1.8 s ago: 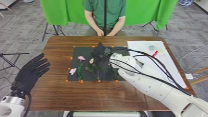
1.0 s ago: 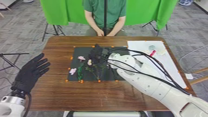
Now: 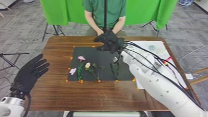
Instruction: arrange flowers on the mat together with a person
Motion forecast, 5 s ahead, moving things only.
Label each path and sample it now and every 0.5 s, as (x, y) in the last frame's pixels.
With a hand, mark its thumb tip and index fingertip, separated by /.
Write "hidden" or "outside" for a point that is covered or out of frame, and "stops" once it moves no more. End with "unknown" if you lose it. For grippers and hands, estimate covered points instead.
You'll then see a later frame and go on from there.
white daisy with yellow centre: (146, 53) hidden (146, 53) (146, 53) (146, 53) (130, 55) (104, 61) (99, 65) stops
left robot hand: (34, 62)/(43, 55) (31, 63)/(39, 56) (29, 63)/(37, 56) (28, 62)/(36, 54) (29, 62)/(37, 54) (29, 62)/(37, 54) stops
right robot hand: (97, 49)/(94, 41) (133, 53)/(129, 46) (162, 62)/(163, 53) (161, 67)/(162, 58) (161, 68)/(162, 60) (159, 68)/(159, 60) (156, 67)/(157, 59) (153, 66)/(154, 58) (151, 63)/(151, 54) (149, 60)/(148, 51) (150, 55)/(149, 47)
human hand on the left: (104, 33)/(102, 36) (104, 33)/(103, 36) (99, 32)/(99, 35) (90, 35)/(90, 37) (133, 52)/(139, 48) (129, 56)/(133, 54) (102, 60)/(105, 58) (98, 59)/(101, 59) (100, 50)/(102, 51) (103, 40)/(103, 42) (104, 34)/(103, 37)

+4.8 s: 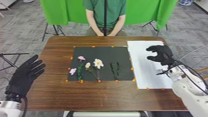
cream white ruffled flower: hidden hidden (161, 52) (161, 52) (158, 53) (140, 55) (123, 57) (113, 58) stops
left robot hand: (29, 63)/(37, 56) (30, 63)/(38, 55) (31, 63)/(39, 55) (31, 63)/(39, 56) (31, 63)/(39, 56) (32, 64)/(40, 56) (32, 64)/(41, 57) (33, 64)/(42, 57) (34, 64)/(42, 57) (33, 64)/(42, 56) (31, 63)/(40, 56)
right robot hand: (147, 58)/(146, 49) (153, 52)/(154, 44) (158, 50)/(160, 43) (160, 53)/(161, 46) (157, 54)/(157, 48) (141, 55)/(139, 50) (125, 57)/(121, 51) (115, 58)/(111, 52) (115, 59)/(112, 53) (116, 59)/(113, 53) (126, 59)/(125, 53)

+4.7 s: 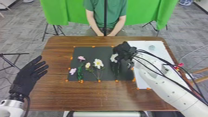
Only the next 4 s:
pale blue flower: (152, 48) (152, 48) (152, 48) (152, 48) (152, 48) (152, 48) (123, 67) (122, 70) (122, 70)
left robot hand: (33, 64)/(41, 56) (31, 63)/(39, 56) (28, 62)/(36, 55) (26, 62)/(33, 54) (27, 62)/(35, 54) (29, 62)/(37, 54) stops
right robot hand: (116, 58)/(114, 52) (133, 60)/(132, 53) (149, 61)/(150, 54) (165, 62)/(168, 55) (166, 65)/(169, 58) (167, 69)/(169, 61) (166, 70)/(168, 63) (165, 70)/(167, 63) (164, 70)/(166, 62)
human hand on the left: (104, 34)/(103, 37) (104, 34)/(103, 37) (104, 34)/(103, 37) (104, 33)/(102, 36) (127, 41)/(129, 42) (151, 49)/(156, 48) (124, 64)/(129, 66) (127, 50)/(132, 51) (119, 29)/(121, 31)

